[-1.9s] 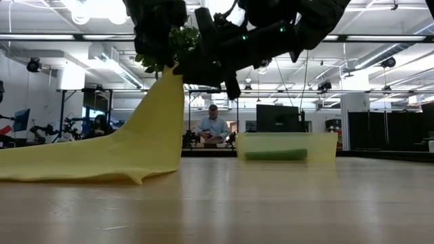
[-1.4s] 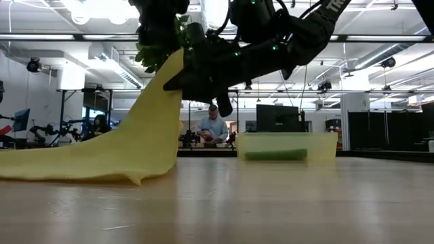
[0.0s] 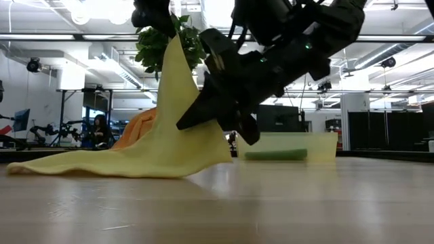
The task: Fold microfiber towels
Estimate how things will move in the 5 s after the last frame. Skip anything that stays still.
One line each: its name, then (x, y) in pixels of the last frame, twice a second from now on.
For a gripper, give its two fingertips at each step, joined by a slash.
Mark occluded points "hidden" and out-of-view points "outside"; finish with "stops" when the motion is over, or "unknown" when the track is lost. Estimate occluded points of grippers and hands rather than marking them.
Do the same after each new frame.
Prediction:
yellow microfiber towel: (151, 138) (154, 138) (157, 136) (206, 115) (232, 97) (239, 80) (236, 83) (246, 118) (257, 138) (248, 134) (249, 137)
robot's left gripper: (175, 39)/(175, 39) (174, 39)/(174, 39) (170, 42)/(170, 42) (159, 37)/(159, 37) (154, 24)/(154, 24) (164, 21)/(164, 21) (162, 35)/(162, 35) (124, 86)/(124, 86) (45, 131)/(45, 131) (24, 118)/(24, 118) (65, 108)/(65, 108)
robot's right gripper: (182, 126)/(185, 131) (198, 143)/(202, 148) (217, 145)/(217, 145) (297, 76)/(297, 76) (346, 28)/(346, 28) (314, 31)/(314, 31) (317, 53)/(317, 53) (376, 105)/(376, 105) outside outside outside

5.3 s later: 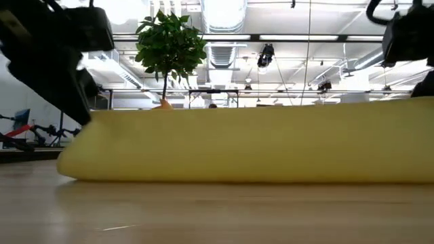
yellow microfiber towel: (258, 144) (261, 155) (261, 156) (259, 156) (257, 155) (257, 156) (259, 160) (258, 162) (255, 163) (235, 165) (214, 170)
robot's left gripper: (89, 123)/(89, 123) (120, 125)/(120, 125) (136, 126)/(136, 126) (142, 128)/(142, 128) (145, 129)/(145, 129) (137, 145)/(137, 145) (140, 147)/(142, 147) (158, 129)/(158, 129) (156, 165)/(156, 165) (132, 175)/(132, 175) (88, 176)/(88, 176)
robot's right gripper: outside (406, 128)/(406, 128) (376, 139)/(376, 139) (361, 144)/(361, 144) (352, 148)/(352, 148) (347, 149)/(347, 149) (341, 148)/(342, 149) (327, 121)/(329, 127) (353, 154)/(353, 154) (341, 170)/(341, 170) (323, 165)/(323, 165)

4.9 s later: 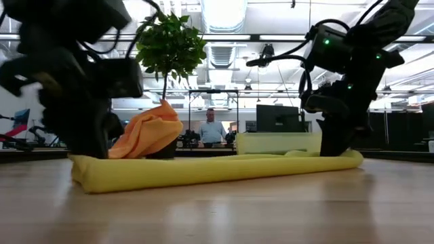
yellow microfiber towel: (214, 169) (215, 171) (216, 173) (211, 174) (206, 174) (202, 176) (199, 179) (211, 180) (235, 180) (245, 180) (245, 180)
robot's left gripper: (93, 179)/(93, 179) (128, 110)/(128, 110) (229, 118)/(229, 118) (274, 158)/(274, 158) (251, 161)/(251, 161) (253, 146)/(253, 146) (246, 159)/(246, 159) (229, 168)/(229, 168) (212, 161)/(212, 161) (217, 95)/(217, 95) (173, 74)/(173, 74)
robot's right gripper: (325, 166)/(325, 166) (304, 129)/(304, 129) (259, 85)/(259, 85) (196, 154)/(196, 154) (265, 166)/(265, 166) (252, 87)/(252, 87) (210, 154)/(210, 154) (252, 190)/(252, 190) (301, 191)/(301, 191) (222, 8)/(222, 8) (279, 22)/(279, 22)

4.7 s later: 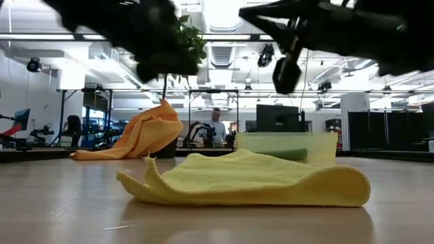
yellow microfiber towel: (245, 180) (245, 180) (245, 180) (245, 180) (245, 180) (249, 179) (255, 176) (258, 162) (258, 146) (250, 147) (246, 147)
robot's left gripper: (196, 73)/(196, 73) (173, 71)/(173, 71) (172, 83)/(172, 83) (155, 114)/(120, 109) (169, 172)/(104, 182) (163, 185)/(142, 193) (148, 178)/(148, 178) (178, 89)/(178, 89) (201, 98)/(201, 98) (187, 121)/(187, 121) (190, 111)/(190, 111)
robot's right gripper: (239, 16)/(239, 16) (312, 28)/(312, 28) (350, 43)/(350, 43) (353, 62)/(353, 62) (353, 62)/(353, 62) (352, 58)/(352, 59) (360, 56)/(360, 56) (352, 51)/(344, 65) (372, 54)/(328, 91) (387, 112)/(334, 132) (312, 118)/(297, 132)

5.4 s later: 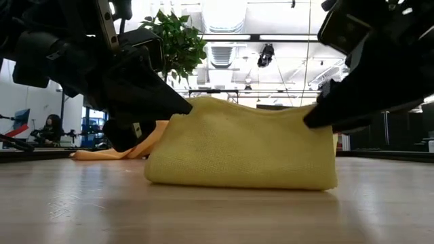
yellow microfiber towel: (244, 147) (238, 132) (225, 110) (227, 138) (225, 144) (226, 148) (227, 151) (223, 153) (217, 156) (225, 160) (223, 160)
robot's left gripper: (191, 112)/(191, 112) (178, 81)/(178, 81) (118, 56)/(118, 56) (160, 92)/(160, 92) (185, 101)/(185, 101) (187, 118)/(187, 118) (188, 128)/(188, 128) (186, 130)/(186, 130) (179, 143)/(179, 143) (179, 133)/(183, 134) (188, 150)/(188, 150)
robot's right gripper: (306, 124)/(297, 134) (316, 91)/(316, 92) (308, 29)/(308, 29) (276, 97)/(276, 97) (265, 116)/(265, 117) (257, 123)/(257, 123) (256, 126)/(256, 126) (248, 143)/(248, 143) (243, 143)/(243, 143) (238, 136)/(241, 139) (240, 136)/(240, 137)

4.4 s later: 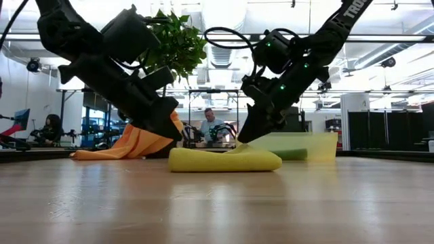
yellow microfiber towel: (225, 160) (224, 160) (222, 161) (221, 162) (221, 163) (221, 163) (221, 163) (221, 163) (218, 163) stops
robot's left gripper: (177, 137)/(181, 138) (189, 147)/(190, 147) (194, 136)/(194, 136) (187, 160)/(187, 160) (180, 140)/(180, 140) (152, 129)/(146, 129) (176, 171)/(156, 185) (170, 189)/(157, 200) (169, 189)/(157, 201) (155, 197)/(144, 207) (144, 206)/(143, 207)
robot's right gripper: (239, 140)/(242, 141) (239, 136)/(241, 138) (241, 144)/(241, 144) (249, 167)/(249, 167) (243, 117)/(243, 117) (290, 111)/(282, 115) (280, 117)/(263, 122) (289, 177)/(268, 168) (271, 154)/(256, 145) (273, 188)/(259, 178) (272, 183)/(270, 182)

